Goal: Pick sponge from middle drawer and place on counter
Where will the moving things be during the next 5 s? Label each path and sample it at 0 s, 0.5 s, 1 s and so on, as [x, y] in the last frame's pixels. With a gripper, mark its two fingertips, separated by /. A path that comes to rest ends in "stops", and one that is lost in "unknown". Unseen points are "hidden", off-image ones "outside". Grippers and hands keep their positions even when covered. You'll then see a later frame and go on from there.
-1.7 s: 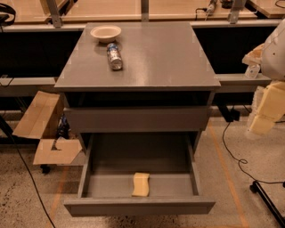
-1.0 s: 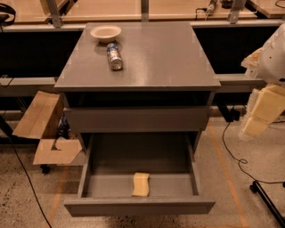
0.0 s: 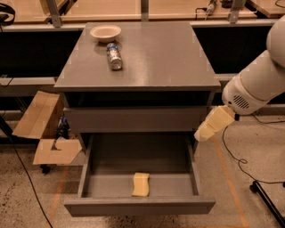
robot gripper with yellow fingers: [199, 138]/[199, 135] [195, 139]/[195, 136] [183, 149]/[185, 145] [166, 168]/[172, 164] [155, 177]/[163, 173] [146, 178]/[157, 176] [134, 177]/[150, 175] [127, 176]/[148, 173] [126, 174]/[149, 171] [128, 174]/[151, 171] [130, 174]/[153, 173]

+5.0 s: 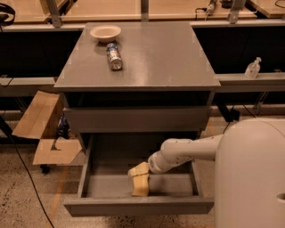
yellow sponge: [141, 184] [141, 184] [141, 184] [141, 184] [137, 183] [131, 182] [125, 180] [125, 181] [127, 175] [130, 168] [137, 167]
robot gripper with yellow fingers: [130, 174]/[153, 173] [127, 176]/[153, 177] [125, 178]/[152, 182] [123, 181]/[152, 188] [123, 182]/[146, 189] [125, 182]/[139, 188] [127, 183]/[131, 187] [127, 183]/[131, 187] [131, 177]/[134, 181] [136, 170]/[139, 174] [145, 169]/[148, 171]

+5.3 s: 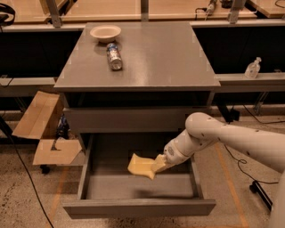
yellow sponge: [142, 167] [157, 156] [172, 133] [175, 132] [181, 128] [191, 113] [199, 90] [198, 64] [196, 44] [191, 42] [183, 45]
robot gripper with yellow fingers: [152, 168]/[155, 171] [168, 156]/[170, 158] [184, 133]/[187, 134] [186, 132]/[189, 134] [193, 128]/[196, 130] [205, 113]/[207, 116] [214, 91]/[216, 94] [212, 67]/[215, 69] [208, 48]/[211, 51] [202, 46]/[205, 50] [193, 50]/[195, 54]

